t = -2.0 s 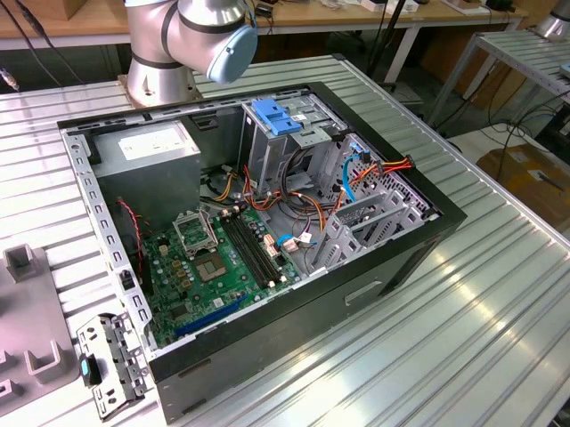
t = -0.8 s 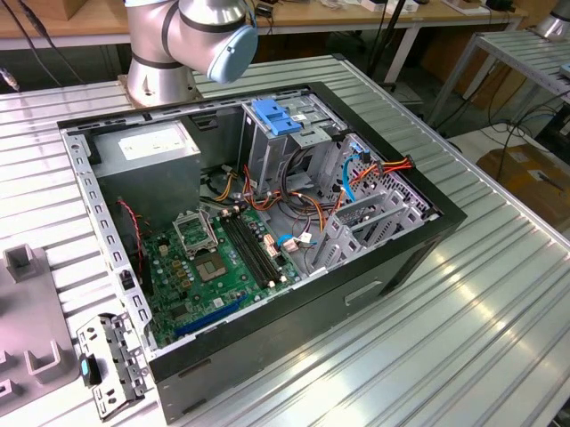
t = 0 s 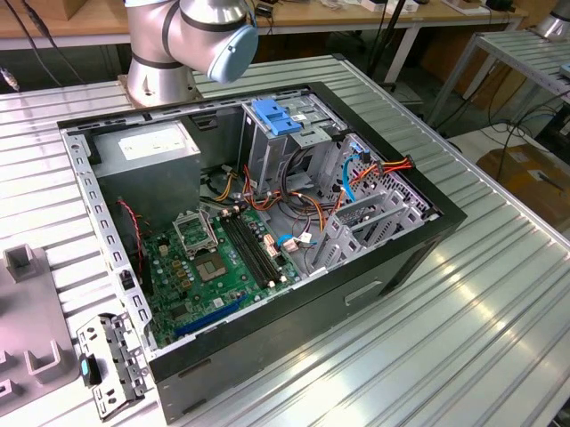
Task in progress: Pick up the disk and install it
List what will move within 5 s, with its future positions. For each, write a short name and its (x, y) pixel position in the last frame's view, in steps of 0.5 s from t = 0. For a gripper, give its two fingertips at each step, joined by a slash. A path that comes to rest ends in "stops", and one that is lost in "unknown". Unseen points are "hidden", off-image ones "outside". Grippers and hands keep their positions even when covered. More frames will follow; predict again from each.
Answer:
hard disk in blue caddy: hidden hidden hidden hidden (0, 135) (3, 131) (6, 126) (8, 123) (15, 102) (23, 89) (37, 81)

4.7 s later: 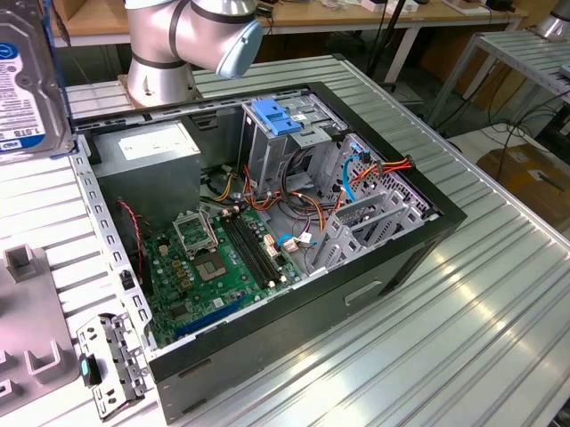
hard disk in blue caddy: (27, 84) (43, 79) (61, 76) (81, 76) (104, 76) (124, 78) (143, 81) (163, 84) (183, 87) (203, 87) (223, 89)
gripper: outside outside outside/(3, 54) (28, 35)/(35, 52) (60, 34)/(68, 50) (85, 34)/(94, 50) (103, 43)/(113, 59) (124, 50)/(135, 66) (148, 52)/(159, 68) (175, 54)/(186, 69) (194, 56)/(206, 70)

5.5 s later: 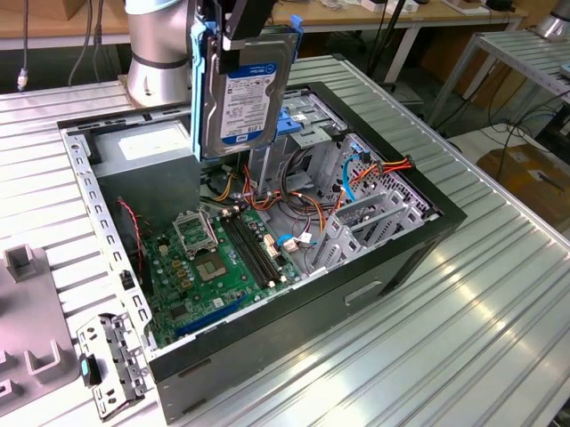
hard disk in blue caddy: (243, 91) (244, 92) (246, 93) (247, 94) (249, 96) (257, 105) (263, 112) (268, 118) (274, 124) (279, 130) (279, 130)
gripper: (215, 58)/(228, 72) (219, 58)/(231, 72) (219, 58)/(231, 72) (219, 58)/(231, 72) (222, 62)/(235, 75) (228, 69)/(242, 83) (238, 80)/(253, 95) (247, 89)/(261, 105) (253, 96)/(268, 113) stops

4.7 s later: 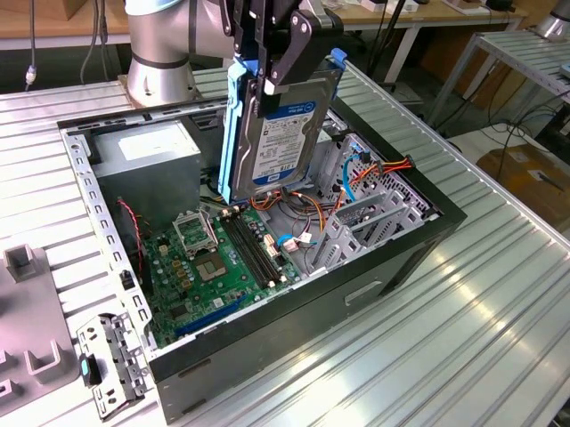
hard disk in blue caddy: (279, 130) (279, 130) (283, 136) (296, 142) (315, 146) (330, 146) (343, 152) (354, 156) (368, 155) (384, 152) (387, 156)
gripper: (253, 97)/(269, 114) (254, 97)/(269, 114) (255, 99)/(271, 116) (266, 110)/(282, 128) (289, 111)/(306, 128) (314, 110)/(330, 126) (327, 116)/(344, 132) (341, 124)/(359, 141) (359, 122)/(376, 138) (374, 120)/(392, 135) (385, 125)/(402, 140)

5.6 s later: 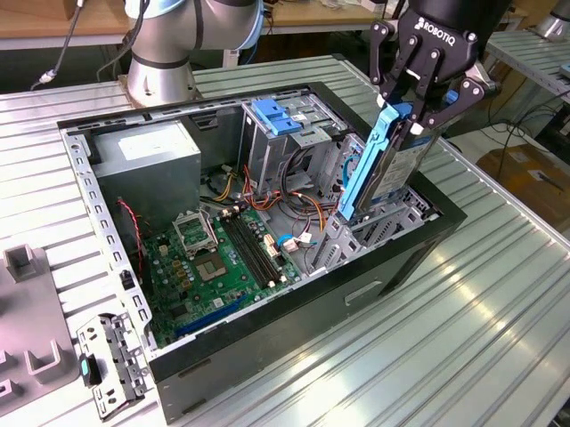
hard disk in blue caddy: (390, 161) (389, 164) (387, 166) (386, 167) (385, 168) (385, 169) (385, 169) (381, 179) (360, 224) (355, 233) (355, 233)
gripper: (385, 129)/(403, 144) (385, 132)/(402, 146) (382, 133)/(399, 147) (381, 135)/(398, 149) (380, 137)/(396, 152) (379, 139)/(396, 153) (379, 139)/(395, 153) (379, 139)/(395, 153) (376, 139)/(397, 157) (373, 146)/(393, 163) (376, 160)/(383, 165)

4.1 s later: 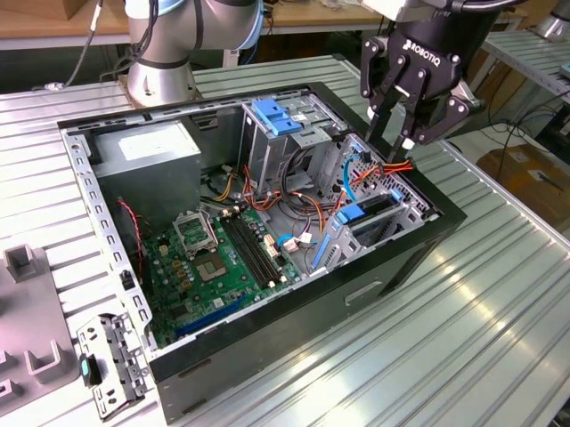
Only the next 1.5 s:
gripper: (375, 140)/(396, 158) (374, 149)/(390, 163) (377, 162)/(382, 167) (380, 173)/(380, 173)

